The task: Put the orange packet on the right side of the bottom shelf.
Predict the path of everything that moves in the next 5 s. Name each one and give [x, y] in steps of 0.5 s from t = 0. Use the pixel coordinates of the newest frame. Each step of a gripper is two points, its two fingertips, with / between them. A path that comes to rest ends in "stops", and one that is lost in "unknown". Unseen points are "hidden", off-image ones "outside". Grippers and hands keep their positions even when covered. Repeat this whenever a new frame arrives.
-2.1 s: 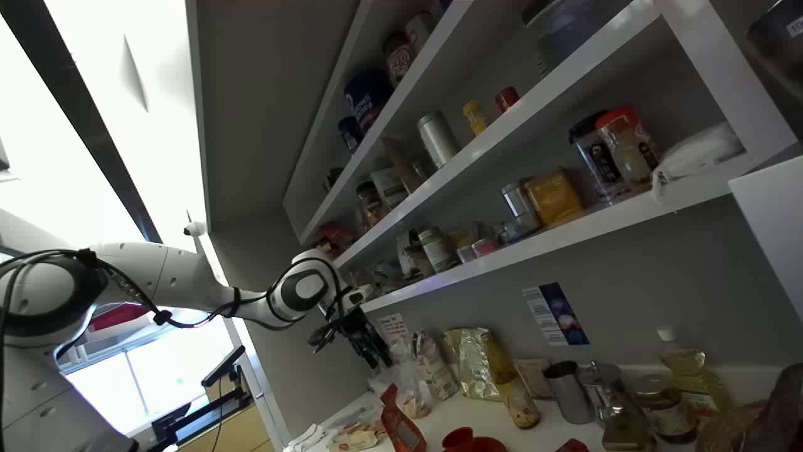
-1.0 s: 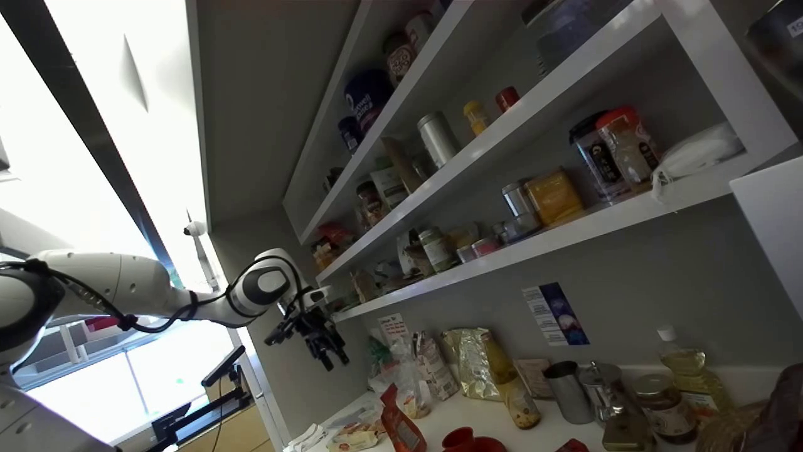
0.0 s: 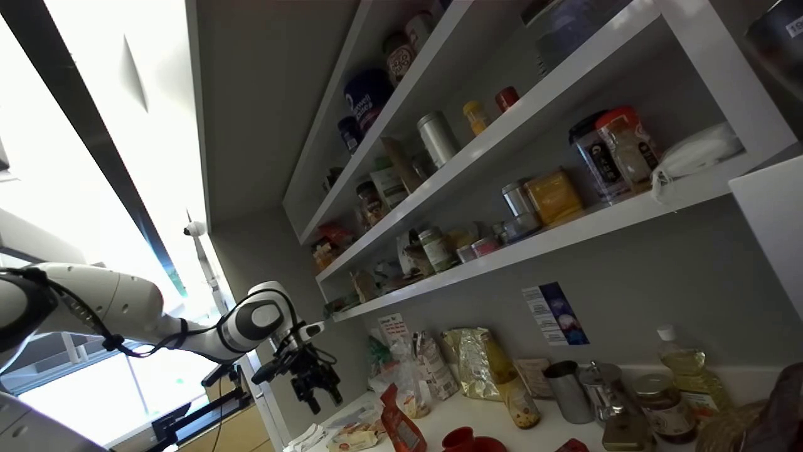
orange coffee packet: [403, 426] [403, 426] [403, 426] [403, 426] [403, 426] [403, 426] [403, 426] [403, 426] [402, 424] [399, 406] [396, 387]
gripper: [341, 404]/[320, 412] [339, 441]/[313, 448] [354, 434]/[328, 441] [366, 431]/[341, 440] outside outside [408, 438]/[386, 445] [405, 428]/[393, 432] [398, 432]/[397, 432] [399, 431]/[398, 431] [396, 405]/[395, 406]

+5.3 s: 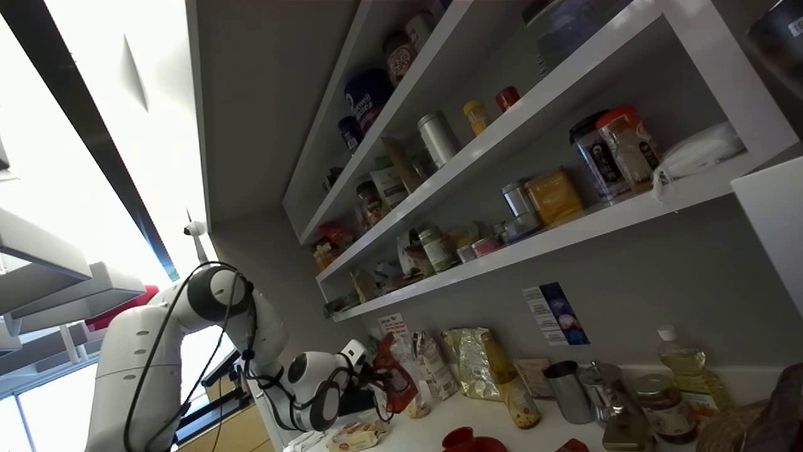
orange coffee packet: [394, 374] [434, 350] [476, 332] [480, 299] [488, 265] [500, 232] [513, 199] [517, 178] [538, 179] [545, 177] [546, 176]
gripper: [390, 377]/[390, 377] [425, 348]/[424, 348] [477, 334]/[477, 334] [482, 307]/[482, 308] [490, 259]/[490, 259] [505, 227]/[504, 227] [514, 203]/[514, 203] [517, 182]/[517, 182] [537, 186]/[537, 187] [545, 183]/[544, 183] [544, 184]/[542, 185]

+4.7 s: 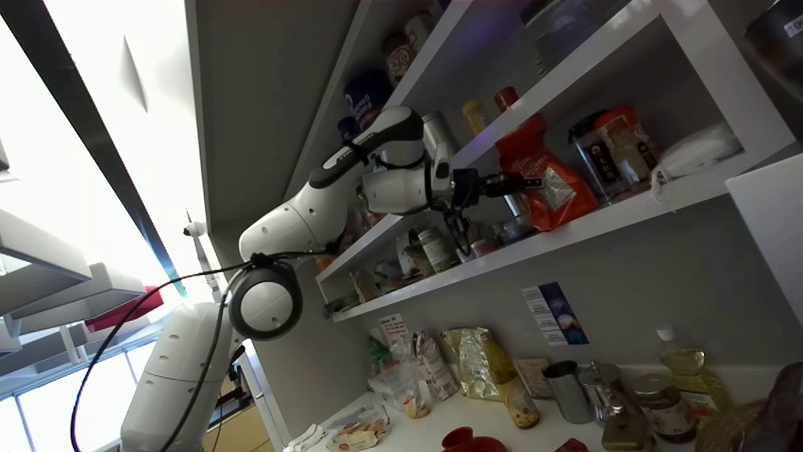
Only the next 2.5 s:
gripper: [545, 183]/[545, 183] [545, 187]/[540, 190] [536, 181]/[527, 192] [494, 165]/[488, 182] [455, 219]/[445, 232] [449, 301]/[434, 310]

